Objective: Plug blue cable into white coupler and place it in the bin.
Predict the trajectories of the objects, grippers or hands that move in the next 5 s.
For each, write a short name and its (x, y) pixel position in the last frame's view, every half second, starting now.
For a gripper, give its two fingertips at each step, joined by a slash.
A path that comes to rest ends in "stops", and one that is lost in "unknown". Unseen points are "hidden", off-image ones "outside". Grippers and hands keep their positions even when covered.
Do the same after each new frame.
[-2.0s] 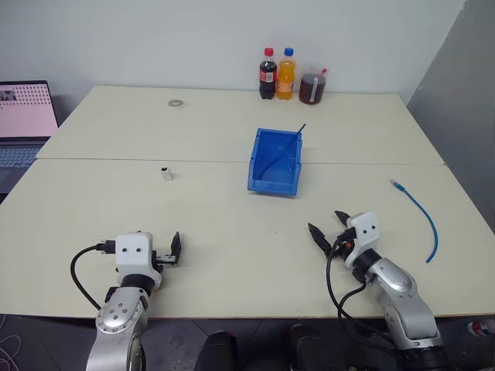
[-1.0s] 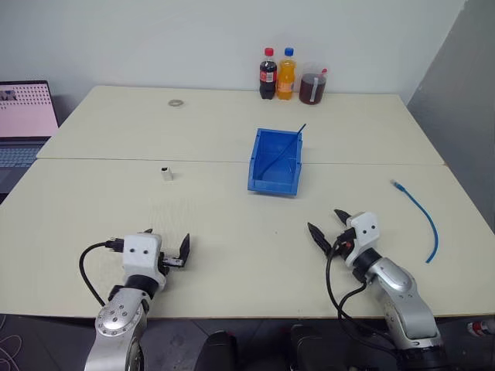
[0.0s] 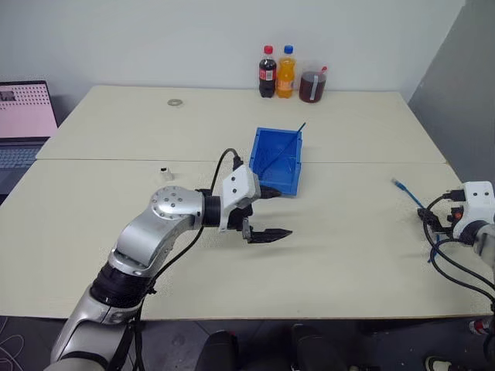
blue network cable: (425, 216) (426, 216) (411, 225) (362, 226) (306, 230) (273, 232) (273, 232) (275, 232) (278, 235) (321, 200) (337, 188)
left gripper: (282, 193)/(293, 232) (289, 195)/(295, 234) (271, 202)/(278, 238) (232, 218)/(242, 250) (204, 228)/(218, 258) (197, 232)/(211, 259) (215, 235)/(224, 254) (230, 242)/(234, 250) (230, 244)/(233, 250) (255, 211)/(258, 217) (263, 206)/(265, 213)
right gripper: (418, 210)/(435, 204) (422, 224)/(425, 221) (412, 227)/(415, 224) (364, 228)/(367, 220) (309, 236)/(312, 222) (280, 245)/(284, 221) (281, 246)/(286, 219) (282, 245)/(288, 215) (282, 244)/(292, 216) (273, 244)/(286, 221) (265, 210)/(277, 196)

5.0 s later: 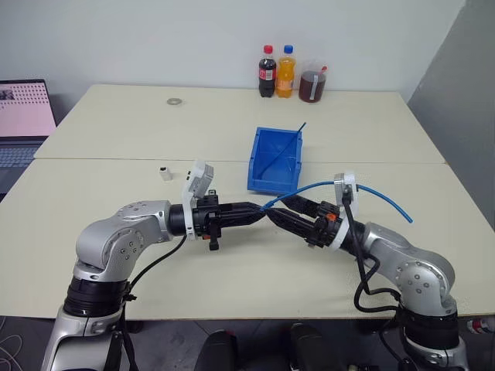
blue network cable: (337, 188) (337, 186) (338, 184) (339, 183) (340, 182) (338, 182) (338, 182) (338, 182) (338, 182) (350, 197) (325, 205)
white coupler: (167, 173) (167, 173) (167, 173) (167, 173) (167, 173) (167, 173) (166, 173) (166, 172) (165, 172) (209, 217) (227, 239)
left gripper: (263, 206)/(265, 213) (264, 205)/(267, 212) (265, 204)/(268, 211) (254, 205)/(262, 218) (234, 206)/(251, 229) (165, 183)/(195, 191) (153, 175)/(181, 179) (156, 173)/(176, 175) (158, 172)/(172, 172) (214, 214)/(219, 223) (232, 234)/(235, 248)
right gripper: (265, 210)/(277, 196) (263, 207)/(272, 196) (262, 203)/(267, 198) (265, 202)/(269, 198) (269, 202)/(273, 197) (270, 202)/(273, 198) (269, 202)/(272, 197) (269, 201)/(273, 197) (269, 201)/(273, 196) (276, 222)/(279, 216) (259, 235)/(261, 228)

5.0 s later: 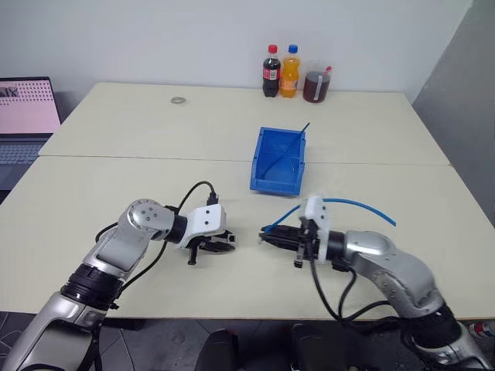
blue network cable: (325, 205) (292, 206) (285, 208) (282, 206) (275, 202) (271, 202) (265, 203) (264, 207) (259, 209) stops
white coupler: (227, 239) (228, 239) (227, 239) (227, 239) (226, 240) (223, 243) (222, 246) (221, 250) stops
left gripper: (232, 234)/(235, 248) (233, 234)/(237, 248) (233, 234)/(237, 248) (233, 234)/(237, 248) (232, 236)/(236, 250) (230, 238)/(234, 251) (230, 241)/(233, 255) (228, 245)/(232, 259) stops
right gripper: (259, 235)/(261, 228) (234, 232)/(236, 225) (230, 234)/(232, 226) (228, 236)/(230, 228) (226, 237)/(228, 230) (224, 239)/(226, 232) (221, 243)/(224, 236) (221, 248)/(224, 241) stops

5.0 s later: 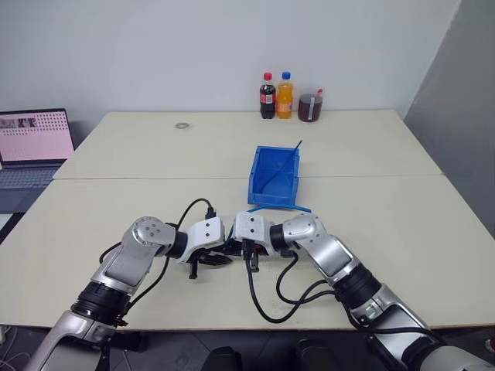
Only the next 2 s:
blue network cable: (261, 210) (272, 209) (284, 206) (334, 121) (315, 127)
white coupler: (220, 252) (222, 252) (230, 250) (265, 161) (267, 168)
left gripper: (229, 247)/(233, 260) (230, 242)/(237, 260) (217, 233)/(227, 264) (205, 182)/(222, 209) (220, 174)/(235, 203)
right gripper: (220, 250)/(222, 243) (225, 249)/(227, 242) (230, 243)/(233, 235) (271, 149)/(273, 144) (275, 144)/(285, 136)

